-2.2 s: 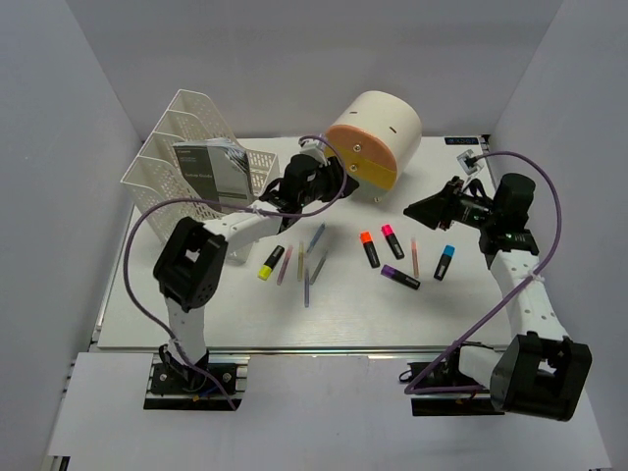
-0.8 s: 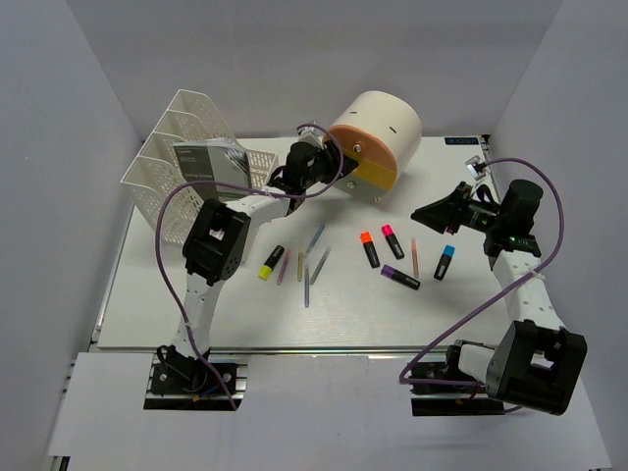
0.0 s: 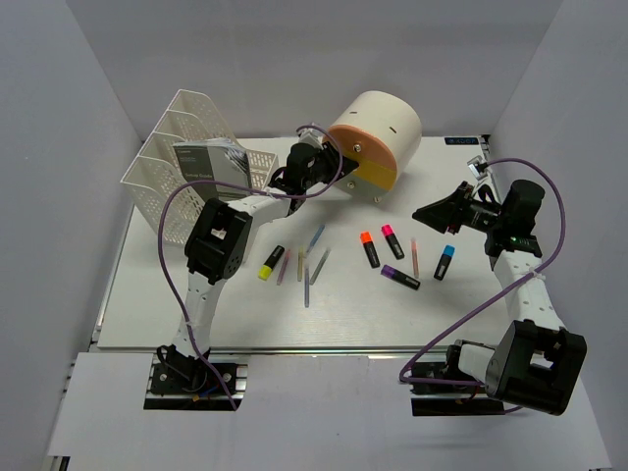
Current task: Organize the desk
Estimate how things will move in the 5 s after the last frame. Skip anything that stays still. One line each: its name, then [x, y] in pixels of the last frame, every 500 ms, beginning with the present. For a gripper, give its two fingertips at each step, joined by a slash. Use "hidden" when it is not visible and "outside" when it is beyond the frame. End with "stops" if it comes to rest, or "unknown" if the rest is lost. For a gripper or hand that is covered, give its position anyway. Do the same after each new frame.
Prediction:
purple-capped highlighter: [400, 277] [400, 277] [400, 277] [400, 277] [400, 277] [400, 277] [400, 277] [400, 277] [401, 280] [382, 207] [363, 162]
robot's left gripper: [352, 166]/[356, 164] [344, 176]/[349, 174] [335, 185]/[346, 182] [324, 185]/[343, 181] [297, 200]/[303, 201] [269, 212]/[292, 221] [265, 210]/[289, 220] [264, 210]/[288, 220] [264, 211]/[288, 221] [266, 213]/[290, 223] [264, 219]/[288, 228]
robot's right gripper: [413, 213]/[416, 210] [414, 212]/[418, 209] [414, 215]/[419, 211] [404, 222]/[414, 215] [387, 239]/[395, 228] [388, 266]/[400, 249] [392, 278]/[403, 261] [394, 280]/[401, 270] [396, 284]/[399, 277] [376, 207]/[379, 198] [355, 161]/[359, 153]

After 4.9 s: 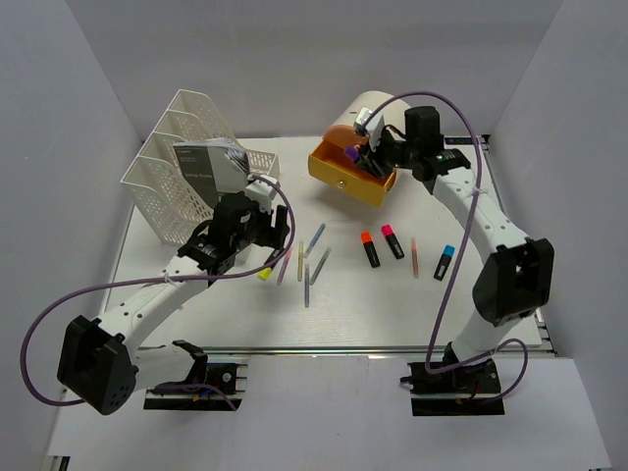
purple-capped highlighter: [363, 162] [363, 164] [361, 175] stops
yellow-capped highlighter: [271, 262] [271, 262] [271, 262] [271, 262] [271, 262] [271, 262] [280, 248] [310, 205] [344, 161] [356, 166] [363, 175]
robot's left gripper: [264, 219]/[288, 228] [264, 220]/[288, 230] [266, 229]/[284, 236] [267, 245]/[280, 250] [265, 254]/[278, 259] [268, 256]/[277, 260] [268, 254]/[276, 257] [309, 200]/[317, 201] [343, 155]/[348, 150] [341, 148]/[345, 139] [344, 138]/[348, 129]
robot's right gripper: [356, 164]/[360, 156] [355, 166]/[361, 155] [369, 166]/[369, 166] [387, 229]/[387, 229] [392, 232]/[392, 232] [398, 230]/[398, 230] [401, 229]/[401, 229] [406, 225]/[406, 225] [415, 220]/[415, 220] [420, 218]/[420, 218] [421, 218]/[422, 217]

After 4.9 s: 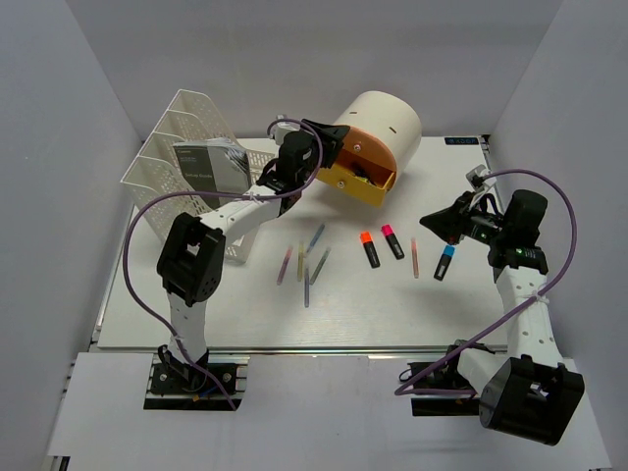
blue-capped highlighter: [444, 263] [444, 263] [444, 263] [444, 263] [444, 263] [446, 263] [448, 263] [449, 247] [405, 179] [369, 163] [366, 173]
robot's left gripper: [341, 142]/[347, 127] [334, 173]/[343, 166] [281, 214]/[305, 221] [264, 213]/[290, 223] [263, 213]/[290, 223] [265, 215]/[292, 225] [267, 216]/[294, 226] [268, 218]/[295, 227] [271, 228]/[297, 237] [284, 242]/[307, 244] [300, 242]/[320, 242]
robot's right gripper: [421, 218]/[421, 218] [412, 226]/[420, 220] [412, 235]/[427, 229] [436, 244]/[451, 243] [439, 255]/[458, 258] [441, 259]/[460, 264] [444, 259]/[457, 262] [447, 249]/[456, 250] [401, 176]/[408, 170] [360, 158]/[365, 151] [357, 165]/[368, 152]

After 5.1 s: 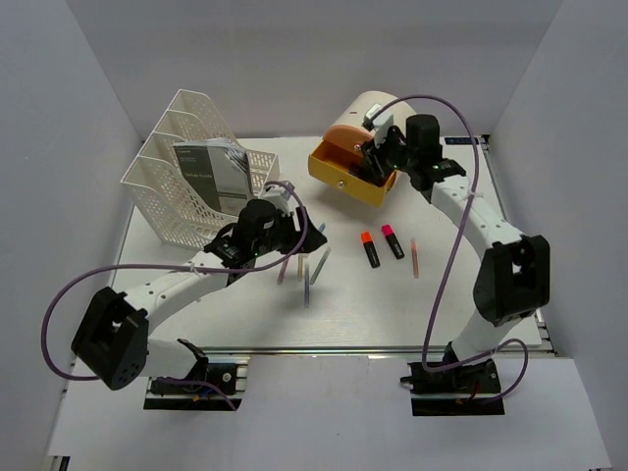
orange-capped highlighter: [370, 249] [370, 249] [370, 249] [370, 249] [366, 250] [353, 260] [357, 235] [364, 192] [359, 170] [360, 152] [366, 174]
robot's left gripper: [307, 239]/[326, 239] [345, 245]/[358, 244] [357, 245]/[376, 244] [357, 248]/[374, 247] [357, 249]/[371, 248] [347, 259]/[355, 259] [354, 239]/[363, 239] [358, 184]/[367, 181] [352, 156]/[358, 150] [353, 154]/[360, 144] [351, 159]/[357, 149]
robot's right gripper: [361, 160]/[370, 151] [411, 209]/[411, 209] [417, 223]/[421, 222] [425, 220]/[430, 219] [428, 219]/[433, 218] [431, 218]/[436, 218] [435, 219]/[440, 219] stops

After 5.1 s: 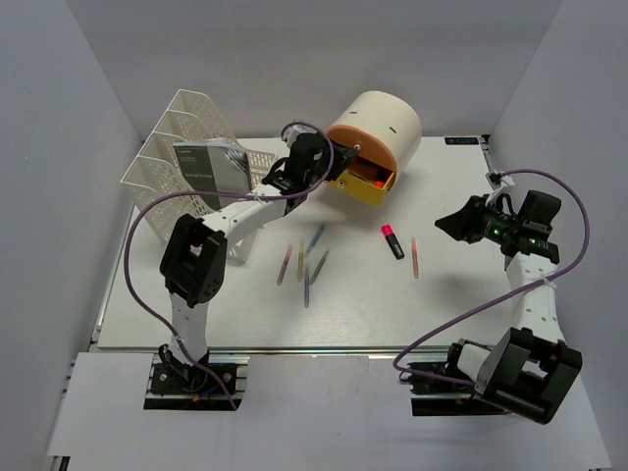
pink-capped highlighter: [392, 241] [392, 241] [392, 241] [392, 241] [392, 241] [394, 242] [396, 244] [392, 221] [366, 159] [361, 165] [361, 173]
robot's left gripper: [350, 159]/[356, 151] [306, 189]/[329, 191] [277, 213]/[303, 224] [269, 207]/[296, 218] stops
robot's right gripper: [435, 221]/[441, 220] [394, 238]/[407, 231] [389, 248]/[405, 241] [390, 244]/[402, 238] [389, 246]/[401, 241] [389, 244]/[398, 240] [393, 245]/[400, 242] [389, 228]/[393, 221] [361, 156]/[365, 148] [360, 163]/[366, 154] [354, 168]/[354, 168]

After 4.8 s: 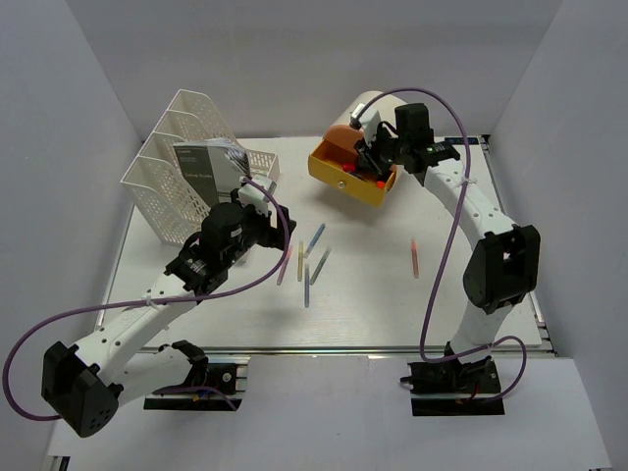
yellow drawer: [351, 174] [354, 170] [357, 166] stops
robot's left gripper: [267, 210]/[295, 221] [267, 209]/[295, 221] [267, 209]/[295, 221] [267, 209]/[295, 221] [269, 209]/[296, 221] [316, 225]/[322, 227] [343, 206]/[354, 204] [342, 192]/[352, 188] [344, 186]/[354, 182] [348, 184]/[355, 180] [348, 183]/[352, 180]
robot's right gripper: [359, 163]/[364, 156] [343, 195]/[343, 195] [354, 174]/[354, 174] [362, 165]/[362, 165] [351, 178]/[351, 177] [388, 205]/[393, 202] [402, 214]/[406, 209] [407, 214]/[410, 210] stops

